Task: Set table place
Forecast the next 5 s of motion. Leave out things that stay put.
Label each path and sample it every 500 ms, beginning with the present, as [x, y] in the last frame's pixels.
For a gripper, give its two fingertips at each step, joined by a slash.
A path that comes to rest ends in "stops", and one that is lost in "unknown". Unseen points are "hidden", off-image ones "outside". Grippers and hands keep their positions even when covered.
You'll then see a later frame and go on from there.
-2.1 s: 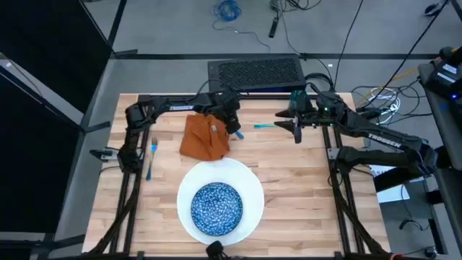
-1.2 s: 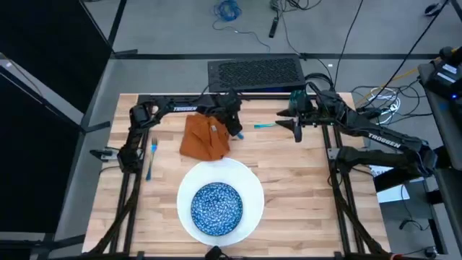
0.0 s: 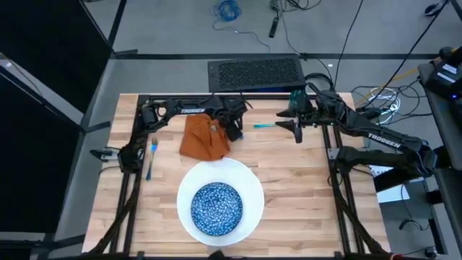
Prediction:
rust-brown cloth napkin: [205, 136] [205, 136] [210, 136] [215, 135] [214, 134] [210, 132] [206, 131] [203, 130] [200, 130] stops
left gripper: [226, 133]/[228, 121] [222, 135]/[222, 126] [223, 133]/[223, 127] [224, 130]/[224, 127] [222, 129]/[222, 127] [218, 130]/[219, 127] [215, 132]/[216, 129] [212, 133]/[213, 131] [209, 134]/[210, 132] [205, 138]/[207, 134] [203, 141]/[209, 134]
right gripper: [275, 123]/[276, 115] [275, 123]/[276, 115] [275, 123]/[276, 115] [275, 124]/[276, 115] [275, 125]/[276, 117] [276, 126]/[276, 118] [275, 126]/[276, 118] [275, 126]/[276, 119] [274, 126]/[276, 119] [271, 128]/[272, 120] [252, 132]/[253, 126]

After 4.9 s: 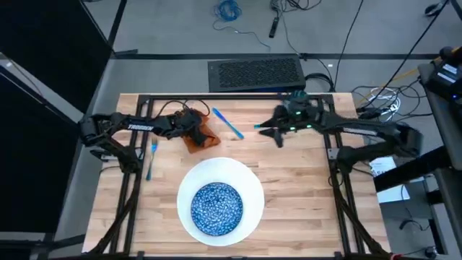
rust-brown cloth napkin: [199, 131] [199, 131] [199, 131] [205, 134] [212, 136] [217, 138] stops
left gripper: [203, 141]/[209, 134] [202, 139]/[208, 132] [195, 135]/[203, 126] [187, 131]/[195, 120] [180, 127]/[186, 113] [175, 124]/[181, 109] stops
right gripper: [258, 132]/[259, 126] [228, 133]/[230, 129] [220, 134]/[223, 131] [225, 139]/[227, 135] [230, 143]/[231, 140] [233, 146]/[235, 143] [231, 143]/[236, 138] [227, 133]/[233, 129] [228, 128]/[235, 125] [229, 130]/[236, 126] [229, 132]/[236, 129]

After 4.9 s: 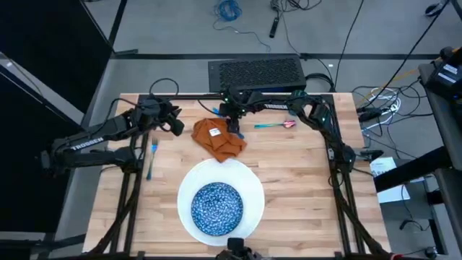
rust-brown cloth napkin: [218, 139] [218, 139] [218, 139] [219, 139] [219, 139] [219, 139] [219, 139] [217, 139] [212, 141] [208, 151] [202, 168]
right gripper: [229, 132]/[236, 129] [231, 133]/[238, 129] [232, 134]/[239, 130] [232, 135]/[239, 132] [231, 137]/[237, 134] [229, 139]/[235, 136] [228, 140]/[233, 138] [226, 141]/[229, 139] [220, 144]/[223, 143] [217, 157]/[220, 155] [215, 173]/[218, 170]

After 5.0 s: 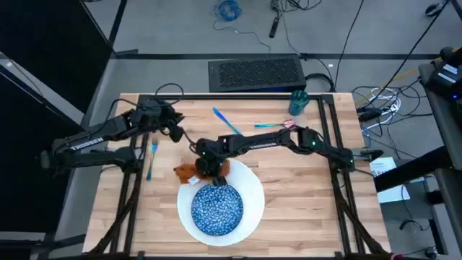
left gripper: [178, 131]/[185, 117] [178, 131]/[185, 117] [176, 134]/[183, 120] [173, 163]/[181, 152] [178, 176]/[186, 163] [180, 173]/[188, 162] [180, 171]/[187, 160] [178, 168]/[185, 157] [181, 165]/[187, 155] [184, 165]/[188, 157] [191, 164]/[192, 161]
right gripper: [215, 173]/[218, 170] [214, 175]/[220, 168] [216, 163]/[223, 157] [253, 113]/[262, 110] [270, 100]/[279, 97] [275, 97]/[284, 96] stops

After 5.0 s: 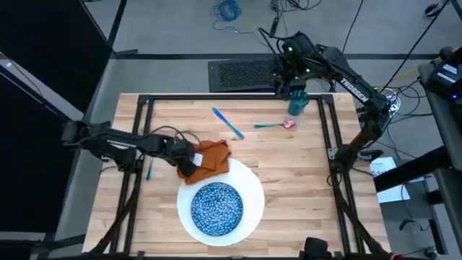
rust-brown cloth napkin: [204, 161] [194, 151] [185, 168] [182, 177] stops
left gripper: [191, 164]/[192, 161] [183, 158]/[184, 155] [179, 181]/[181, 178] [178, 194]/[180, 192] [174, 197]/[181, 190] [175, 188]/[185, 178] [183, 176]/[193, 168] [179, 162]/[189, 153] [177, 155]/[187, 146] [176, 158]/[186, 149] [180, 162]/[188, 156]
right gripper: [276, 97]/[286, 96] [277, 97]/[287, 96] [277, 97]/[287, 96] [277, 97]/[287, 96] [279, 92]/[288, 91] [276, 91]/[285, 90] [266, 95]/[276, 95] stops

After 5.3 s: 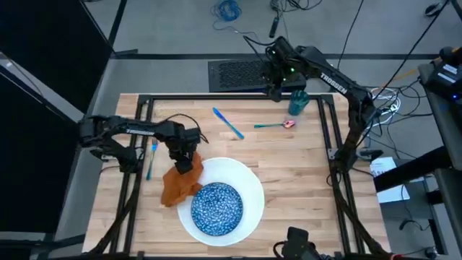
rust-brown cloth napkin: [182, 179] [182, 176] [185, 167] [184, 162] [183, 160] [186, 157] [189, 153] stops
left gripper: [182, 164]/[190, 160] [185, 162]/[188, 160] [185, 155]/[189, 152] [186, 151]/[190, 149] [187, 150]/[190, 148] [186, 148]/[190, 145] [184, 147]/[189, 143] [186, 150]/[195, 141] [193, 152]/[201, 143] [195, 153]/[204, 144] [196, 155]/[205, 147]
right gripper: [267, 97]/[276, 96] [267, 97]/[276, 96] [267, 97]/[276, 96] [267, 96]/[276, 96] [266, 96]/[276, 95] [266, 97]/[276, 96] [266, 97]/[276, 96] [261, 100]/[271, 100] [255, 104]/[265, 104] stops

